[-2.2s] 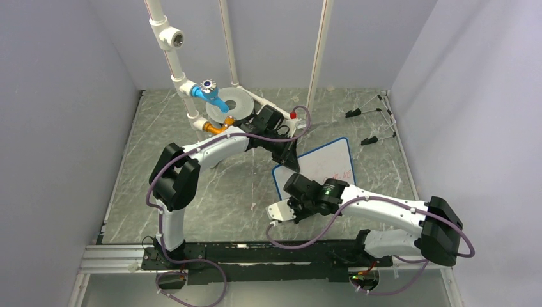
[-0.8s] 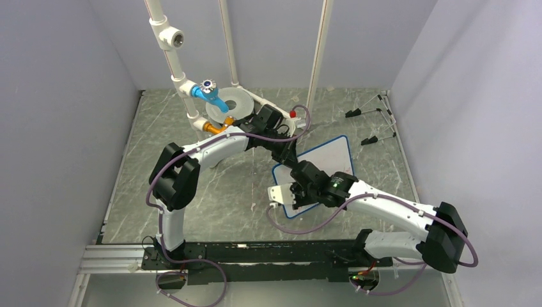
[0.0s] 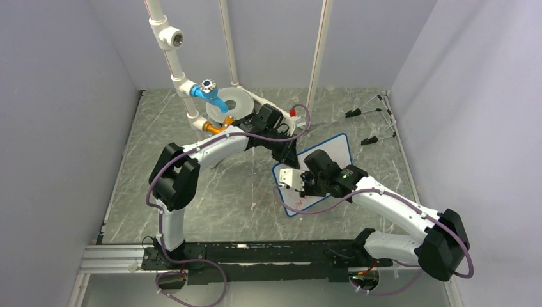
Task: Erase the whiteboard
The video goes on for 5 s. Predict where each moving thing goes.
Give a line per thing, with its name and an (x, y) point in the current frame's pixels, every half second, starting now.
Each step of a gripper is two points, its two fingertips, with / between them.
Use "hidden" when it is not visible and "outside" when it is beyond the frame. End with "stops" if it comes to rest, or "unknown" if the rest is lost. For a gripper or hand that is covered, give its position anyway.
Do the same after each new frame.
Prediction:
robot's right gripper: (310, 186)/(310, 186) (310, 198)/(310, 198) (315, 180)/(315, 180) (311, 199)/(311, 199) (319, 184)/(319, 184) (317, 193)/(317, 193) (323, 182)/(323, 182) (320, 195)/(320, 195) (326, 186)/(326, 186) (316, 199)/(316, 199) (327, 187)/(327, 187)

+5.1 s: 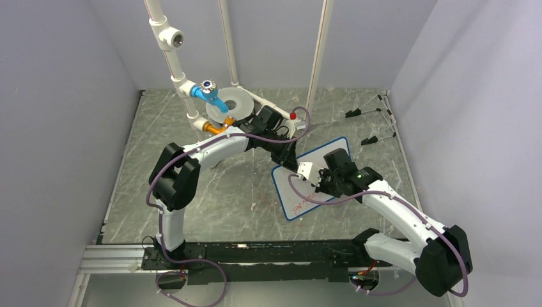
robot's right gripper: (327, 187)/(327, 187) (324, 191)/(324, 191) (333, 184)/(333, 183) (331, 198)/(331, 197) (328, 185)/(328, 185) (327, 197)/(327, 196) (324, 186)/(324, 186) (328, 197)/(328, 197) (315, 195)/(315, 195) (329, 187)/(329, 187) (326, 190)/(326, 190)

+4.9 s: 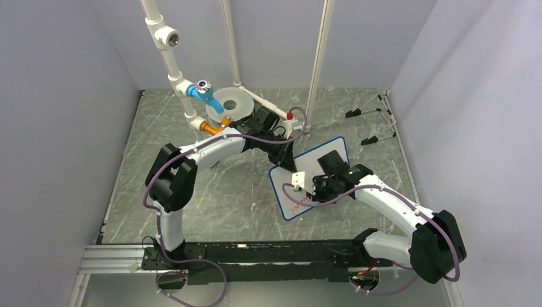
robot's right gripper: (320, 198)/(320, 197) (334, 178)/(334, 178) (330, 179)/(330, 179) (331, 187)/(331, 186) (339, 175)/(339, 175) (340, 183)/(340, 183) (338, 190)/(338, 189) (346, 172)/(346, 172) (340, 191)/(340, 190) (348, 171)/(348, 171) (344, 190)/(344, 189)

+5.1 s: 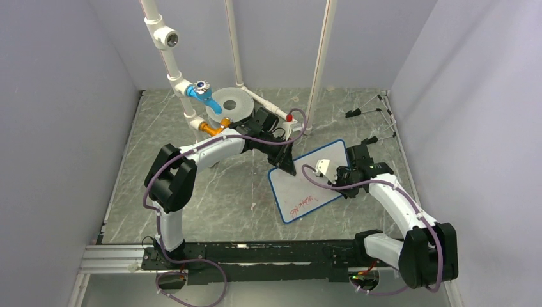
robot's right gripper: (342, 190)/(342, 190) (350, 167)/(350, 166) (342, 191)/(342, 191) (348, 173)/(348, 172) (349, 194)/(350, 194) (350, 169)/(350, 168) (352, 197)/(352, 196) (343, 171)/(343, 171) (345, 193)/(345, 193) (342, 170)/(342, 170) (321, 196)/(321, 195)

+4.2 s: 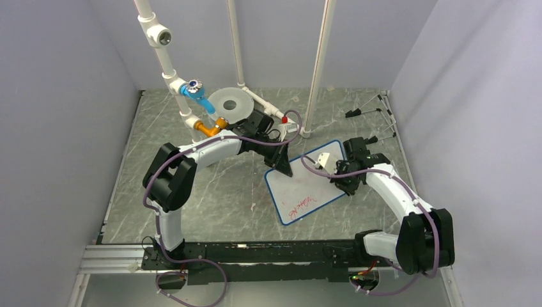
robot's right gripper: (343, 187)/(344, 187) (334, 177)/(335, 176) (321, 193)/(321, 193) (314, 190)/(314, 190) (298, 199)/(297, 199) (292, 205)/(292, 204) (289, 201)/(289, 200) (289, 206)/(289, 206) (289, 198)/(289, 197) (295, 206)/(295, 206) (323, 173)/(323, 173)

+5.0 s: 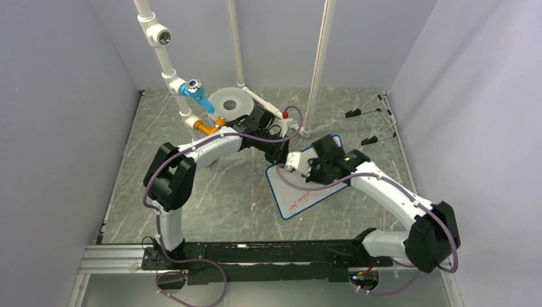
yellow and black eraser: hidden hidden hidden (303, 171) (316, 168) hidden hidden hidden hidden hidden hidden
robot's right gripper: (318, 179)/(318, 178) (341, 169)/(341, 169) (328, 166)/(328, 166) (300, 177)/(300, 176) (323, 164)/(323, 164) (304, 194)/(304, 193) (297, 218)/(297, 217) (299, 203)/(299, 202) (300, 217)/(300, 216) (293, 211)/(293, 211) (304, 213)/(304, 212)

